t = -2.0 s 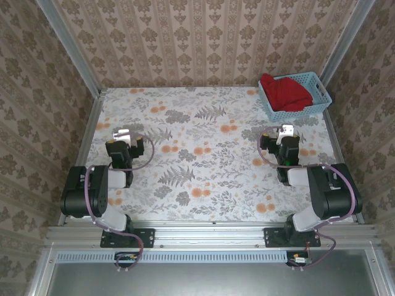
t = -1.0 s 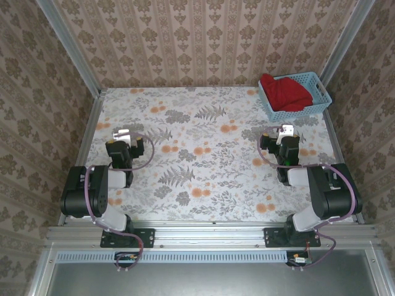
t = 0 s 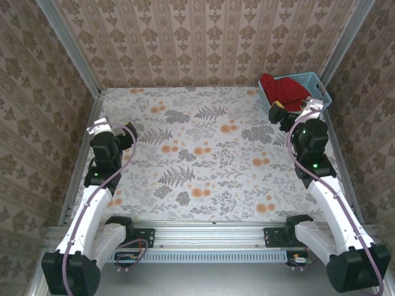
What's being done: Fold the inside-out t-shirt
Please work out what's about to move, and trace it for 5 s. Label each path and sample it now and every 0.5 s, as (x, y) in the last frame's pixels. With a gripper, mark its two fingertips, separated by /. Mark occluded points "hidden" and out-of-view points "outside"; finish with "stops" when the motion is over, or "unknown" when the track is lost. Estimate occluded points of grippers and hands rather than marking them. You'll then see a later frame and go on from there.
red t-shirt: (285, 94) (285, 94) (285, 94) (285, 94) (285, 94) (287, 90) (288, 83) (273, 73) (226, 135) (212, 161) (211, 163)
robot's left gripper: (104, 135)/(126, 125) (117, 151)/(135, 140) (125, 153)/(142, 144) (128, 151)/(145, 142) (128, 150)/(145, 142) (127, 149)/(144, 141) (127, 149)/(144, 141) (128, 151)/(145, 143) (129, 152)/(146, 143) (154, 156)/(171, 151) (166, 160)/(181, 156)
robot's right gripper: (278, 103)/(302, 108) (275, 93)/(296, 102) (280, 86)/(299, 94) (276, 91)/(293, 99) (281, 97)/(284, 98) (289, 79)/(290, 80) (292, 68)/(294, 69) (282, 53)/(284, 53) (222, 115)/(224, 115) (215, 146)/(230, 142) (208, 159)/(221, 155)

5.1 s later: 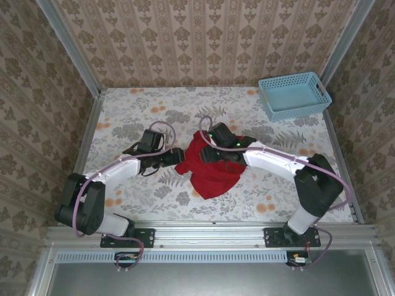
red t-shirt: (211, 163) (217, 161) (222, 158) (219, 148) (211, 151) (213, 172) (213, 172) (208, 168) (197, 145) (197, 142) (197, 152)
robot's left gripper: (167, 160)/(182, 157) (175, 162)/(190, 160) (193, 162)/(202, 162) (179, 125)/(180, 125) (170, 161)/(171, 161) (159, 159)/(170, 157) (166, 163)/(173, 161) (169, 161)/(169, 160) (140, 110)/(140, 110) (173, 147)/(174, 147) (177, 121)/(177, 121)
robot's right gripper: (204, 155)/(215, 151) (222, 138)/(223, 138) (249, 151)/(249, 151) (265, 116)/(266, 116) (260, 168)/(262, 169) (242, 139)/(255, 141) (197, 142)/(208, 140) (201, 141)/(201, 141) (230, 99)/(230, 99) (239, 138)/(240, 138) (256, 103)/(257, 103)

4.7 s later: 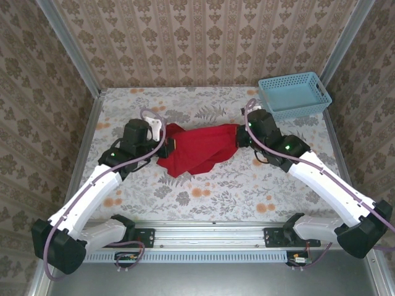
red t-shirt: (199, 147) (196, 155) (194, 162) (193, 166) (194, 167) (203, 157) (212, 146) (193, 138) (163, 125) (184, 144) (206, 161)
robot's left gripper: (174, 142)/(174, 142) (173, 118)/(174, 118) (144, 160)/(144, 160) (158, 151)/(172, 151) (191, 159)/(201, 161) (186, 147)/(186, 147) (142, 111)/(143, 111) (139, 106)/(139, 106) (98, 56)/(98, 56) (208, 101)/(214, 103) (135, 128)/(152, 122)
robot's right gripper: (240, 128)/(241, 128) (262, 96)/(263, 95) (204, 146)/(210, 143) (242, 144)/(257, 145) (247, 164)/(261, 168) (255, 154)/(255, 154) (281, 115)/(282, 115) (274, 109)/(275, 109) (229, 116)/(230, 116) (258, 173)/(264, 175) (239, 140)/(254, 143)

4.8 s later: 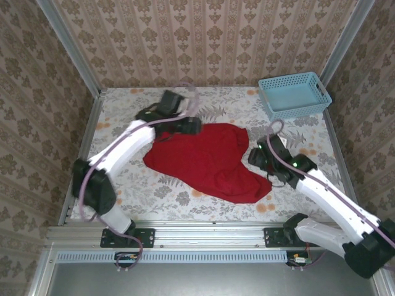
red t-shirt: (206, 161) (206, 161) (206, 161) (197, 151) (174, 126) (180, 134) (193, 151) (206, 168) (202, 152) (199, 137) (192, 131)
robot's left gripper: (182, 125)/(198, 127) (137, 142)/(150, 134) (157, 133)/(164, 129) (151, 108)/(152, 108) (100, 77)/(101, 77) (183, 144)/(191, 145) (165, 135)/(179, 133) (194, 132)/(206, 133) (195, 135)/(195, 135) (157, 93)/(157, 93) (90, 94)/(91, 94)
robot's right gripper: (254, 156)/(269, 161) (227, 126)/(241, 127) (225, 126)/(236, 126) (236, 112)/(237, 112) (240, 99)/(241, 99) (271, 146)/(271, 147) (270, 153)/(276, 155) (265, 158)/(277, 162) (263, 159)/(263, 160) (271, 129)/(272, 130) (279, 104)/(279, 104)

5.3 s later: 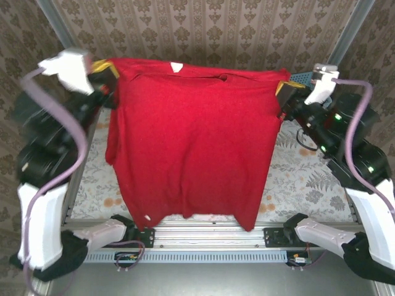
red t-shirt: (194, 139) (198, 159) (200, 165) (200, 165) (200, 165) (200, 165) (197, 165) (196, 164) (196, 163) stops
robot's left gripper: (111, 62)/(112, 62) (155, 87)/(155, 87) (142, 95)/(156, 93) (148, 120)/(155, 118) (158, 123)/(163, 122) (155, 121)/(155, 120) (139, 120)/(139, 120) (137, 113)/(137, 113) (126, 128)/(136, 122) (133, 167)/(145, 160) (129, 165)/(141, 156)
robot's right gripper: (281, 82)/(282, 82) (257, 97)/(258, 97) (247, 98)/(261, 100) (245, 112)/(257, 114) (244, 114)/(256, 116) (244, 119)/(249, 120) (261, 114)/(262, 115) (259, 107)/(259, 107) (250, 114)/(262, 115) (207, 188)/(218, 177) (203, 210)/(210, 198)

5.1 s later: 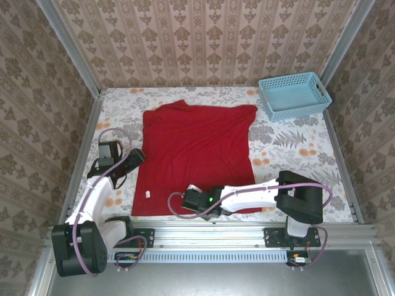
red t-shirt: (196, 160) (196, 160) (196, 160) (198, 158) (200, 155) (200, 154) (201, 150) (201, 149) (200, 149) (199, 146) (198, 143)
robot's left gripper: (128, 164)/(140, 156) (130, 165)/(142, 156) (132, 166)/(144, 157) (137, 166)/(150, 158) (181, 158)/(198, 167) (193, 154)/(202, 159) (195, 135)/(195, 135) (194, 135)/(194, 135) (190, 137)/(190, 137) (190, 135)/(190, 135) (187, 133)/(187, 133)
robot's right gripper: (203, 209)/(210, 197) (204, 205)/(210, 196) (204, 202)/(209, 195) (208, 193)/(209, 192) (212, 150)/(212, 150) (209, 155)/(209, 155) (205, 178)/(214, 172) (192, 193)/(199, 183) (194, 180)/(202, 171) (197, 160)/(208, 152) (207, 154)/(218, 147)

